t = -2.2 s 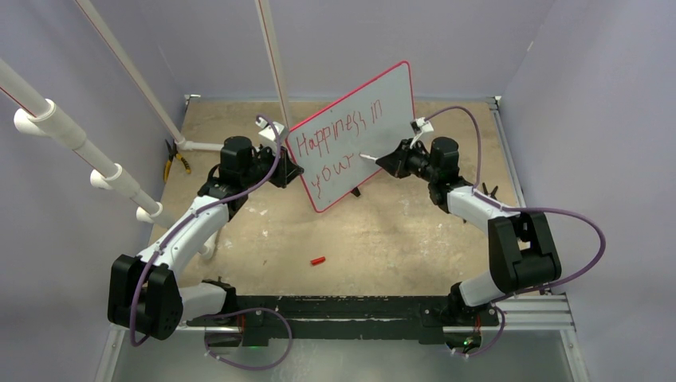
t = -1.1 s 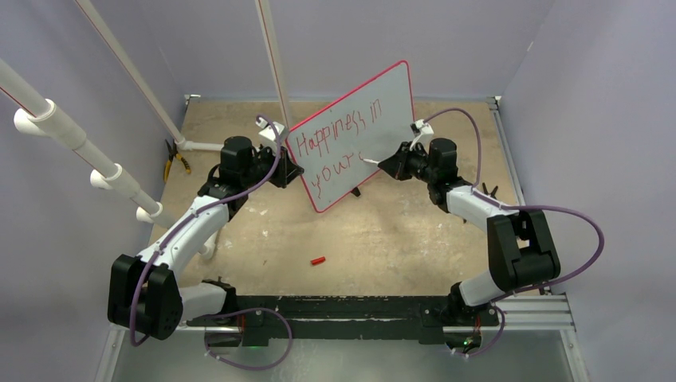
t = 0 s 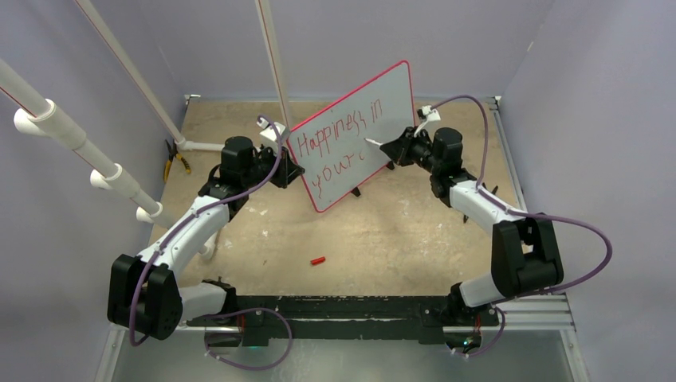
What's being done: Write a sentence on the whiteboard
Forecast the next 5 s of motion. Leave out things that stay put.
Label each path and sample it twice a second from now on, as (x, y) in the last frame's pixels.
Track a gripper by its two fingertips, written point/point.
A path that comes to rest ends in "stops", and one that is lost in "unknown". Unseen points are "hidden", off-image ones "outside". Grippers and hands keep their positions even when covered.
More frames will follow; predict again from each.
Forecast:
white marker with red tip: (384, 147) (384, 160) (384, 158) (384, 156) (385, 154) (387, 153) (388, 155) (388, 158) (393, 152) stops
robot's right gripper: (382, 146)/(383, 146) (383, 162)/(384, 161) (382, 157)/(383, 157) (382, 154)/(383, 154) (382, 154)/(383, 154) (384, 153)/(385, 153) (385, 153)/(386, 153) (386, 158)/(387, 158) (390, 151)/(391, 151) stops

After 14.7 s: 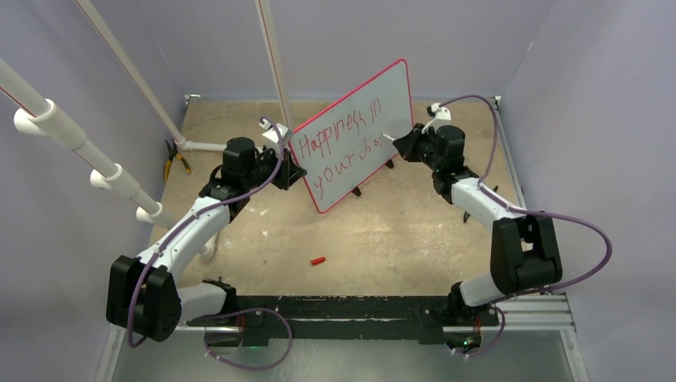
red-framed whiteboard: (355, 137) (353, 138) (347, 140) (344, 141) stops
robot's left gripper: (304, 170)/(306, 171) (304, 171)/(305, 172) (303, 181)/(304, 182) (297, 183)/(298, 184) (296, 178)/(304, 184) (297, 177)/(300, 180) stops
robot's right gripper: (395, 141)/(396, 141) (407, 141)/(408, 141) (405, 154)/(406, 154) (398, 149)/(399, 149) (395, 150)/(396, 150) (393, 144)/(394, 144) (393, 141)/(394, 141) (391, 144)/(392, 144) (390, 147)/(391, 147) (392, 142)/(393, 142) (395, 142)/(396, 142)

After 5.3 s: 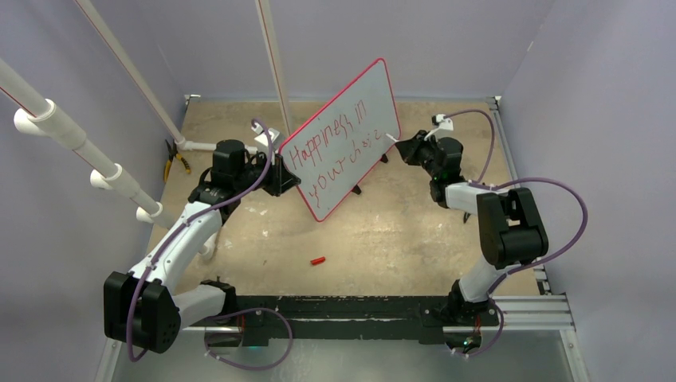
white marker with red tip: (400, 144) (399, 148) (399, 146) (407, 139) (397, 154) (376, 187) (362, 203) (355, 213) (352, 219) (347, 206) (344, 197)
robot's left gripper: (298, 178)/(299, 179) (298, 178)/(299, 179) (298, 178)/(300, 179) (282, 166)/(297, 175) (259, 155)/(279, 165) (325, 173)/(336, 192) (343, 204)/(350, 224) (343, 213)/(347, 226) (347, 224)/(348, 226) (346, 221)/(348, 222) (347, 209)/(348, 210)
robot's right gripper: (398, 143)/(399, 143) (396, 145)/(397, 146) (395, 144)/(396, 144) (408, 136)/(409, 136) (400, 148)/(401, 148) (374, 188)/(375, 187) (355, 208)/(356, 207) (350, 211)/(350, 210) (347, 216)/(350, 207) (343, 191)/(353, 178) (340, 202)/(347, 191)

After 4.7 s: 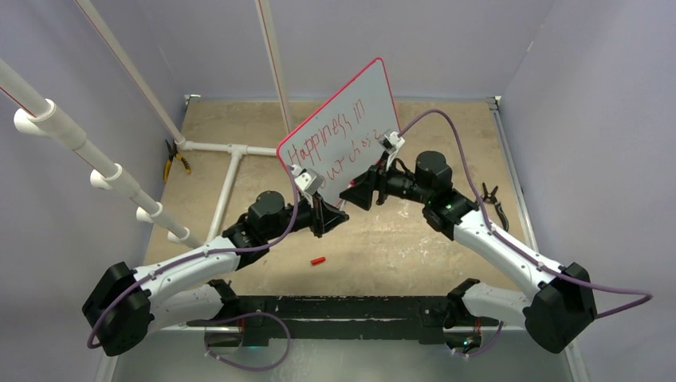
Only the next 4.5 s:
white marker with red tip: (344, 199) (344, 197) (345, 197) (352, 192) (367, 185) (369, 189) stops
robot's left gripper: (347, 213)/(348, 215) (348, 209)/(349, 210) (348, 211)/(349, 212) (339, 212)/(350, 221) (318, 242)/(328, 248) (311, 266)/(321, 273) (311, 256)/(323, 264) (315, 257)/(327, 266) (318, 263)/(328, 270) (318, 263)/(322, 266)
robot's right gripper: (340, 193)/(351, 181) (339, 199)/(345, 189) (337, 195)/(338, 195) (346, 186)/(346, 185) (364, 176)/(365, 176) (366, 180)/(367, 180) stops

